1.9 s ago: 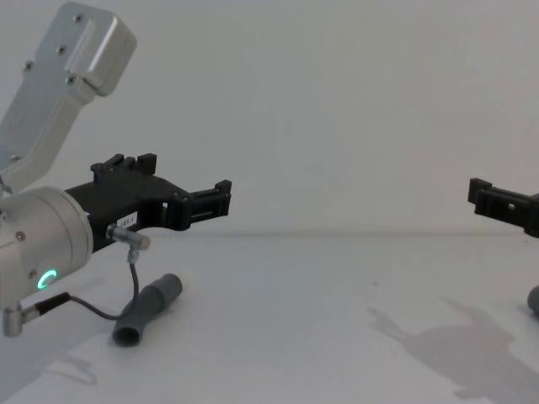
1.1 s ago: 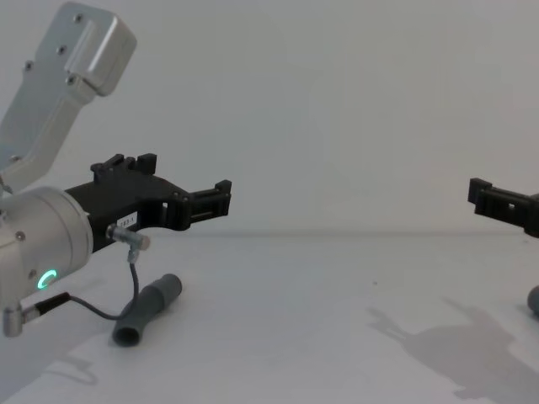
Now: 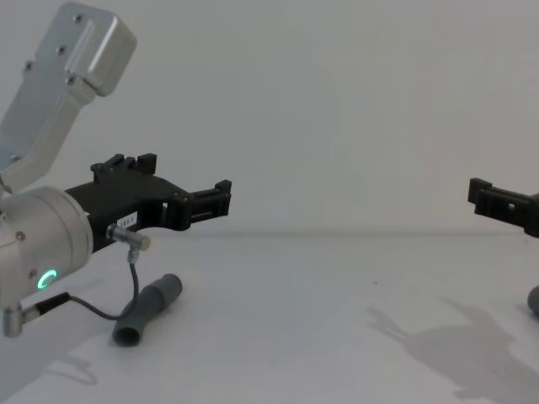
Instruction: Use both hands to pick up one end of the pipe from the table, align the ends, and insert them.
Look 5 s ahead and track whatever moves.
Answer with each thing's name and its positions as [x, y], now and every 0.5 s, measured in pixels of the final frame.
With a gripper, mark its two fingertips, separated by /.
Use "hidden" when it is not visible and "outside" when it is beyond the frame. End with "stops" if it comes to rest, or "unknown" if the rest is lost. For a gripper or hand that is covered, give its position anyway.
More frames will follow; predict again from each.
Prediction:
robot's left gripper: [156, 160]/[226, 188] [156, 160]/[226, 188] [156, 160]/[226, 188] [156, 160]/[226, 188] [152, 163]/[222, 190] [121, 190]/[194, 215] [92, 215]/[165, 240] [89, 248]/[162, 268] [92, 269]/[163, 288] [103, 276]/[173, 295] [116, 284]/[185, 301]

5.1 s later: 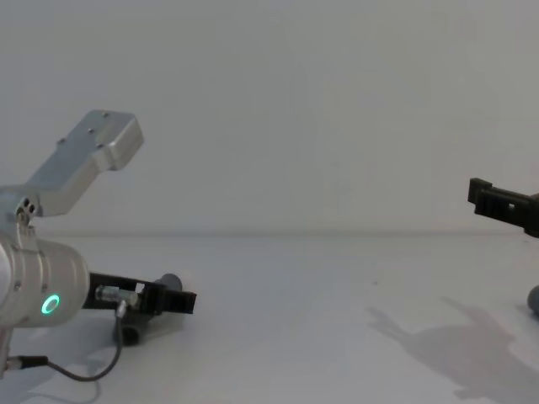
robot's left gripper: [119, 285]/[187, 301] [130, 287]/[197, 304] [133, 288]/[198, 304] [146, 291]/[188, 301] [153, 293]/[177, 299] stops
robot's right gripper: [474, 184]/outside [474, 184]/outside [474, 184]/outside [474, 184]/outside [474, 184]/outside [474, 184]/outside [474, 181]/outside [502, 201]/outside [534, 239]/outside outside outside

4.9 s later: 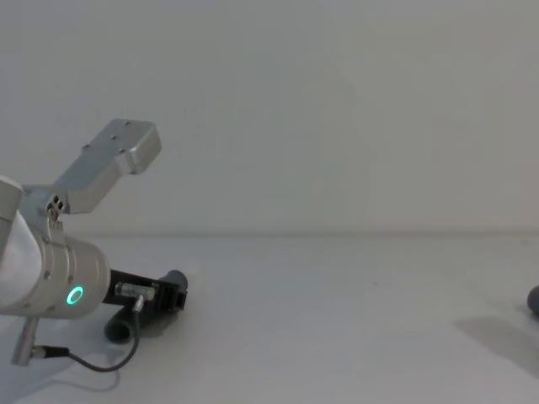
gray hose with white connector: [152, 301] [152, 301] [152, 301] [152, 301] [152, 301] [152, 301] [152, 301] [154, 296] [169, 268] [186, 237] [215, 220]
robot's left gripper: [153, 294]/[177, 299] [154, 294]/[177, 299] [154, 293]/[177, 299] [154, 294]/[177, 299] [154, 293]/[177, 299] [154, 293]/[177, 299] [153, 293]/[177, 299] [154, 293]/[177, 299] [162, 279]/[185, 287] [191, 225]/[212, 237] [227, 206]/[245, 220]

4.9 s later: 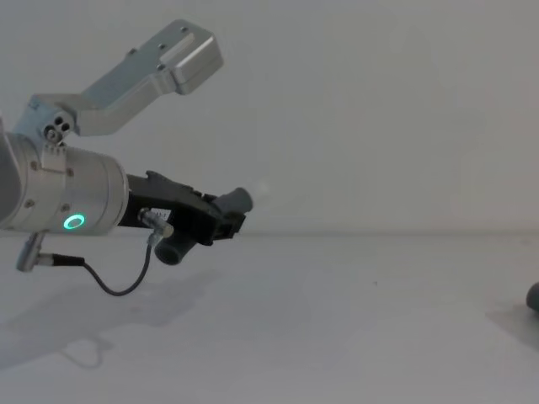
gray hose with white connector: [209, 219] [241, 225] [253, 226] [265, 227] [277, 234] [289, 247] [302, 256] [313, 258] [320, 259] [325, 261] [332, 263]
gray hose with open socket: [534, 298] [534, 298] [532, 284] [530, 269] [527, 263] [522, 269] [518, 267] [512, 270] [508, 277] stops
robot's left gripper: [219, 205]/[238, 220] [258, 212]/[274, 229] [278, 216]/[293, 236] [289, 216]/[302, 236] [302, 219]/[313, 241] [314, 236]/[323, 259] [329, 248]/[335, 272] [342, 249]/[348, 274] [348, 249]/[354, 274] [353, 254]/[359, 278] [359, 257]/[364, 282]

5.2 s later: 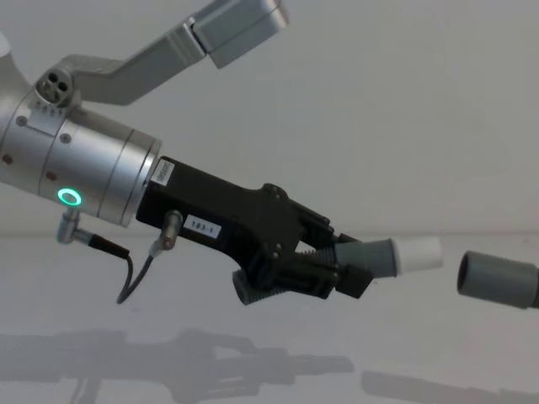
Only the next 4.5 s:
gray hose with white connector: [334, 263] [339, 264] [342, 266] [345, 268] [349, 269] [352, 271] [355, 272] stops
gray hose with open socket: [504, 280] [502, 277] [500, 272] [497, 272] [498, 271] [499, 270] [500, 272] [500, 276] stops
robot's left gripper: [362, 257]/[367, 282] [367, 258]/[372, 283] [369, 259]/[374, 284] [372, 262]/[376, 286] [376, 265]/[380, 290] [380, 267]/[384, 292] [383, 269]/[386, 294] stops

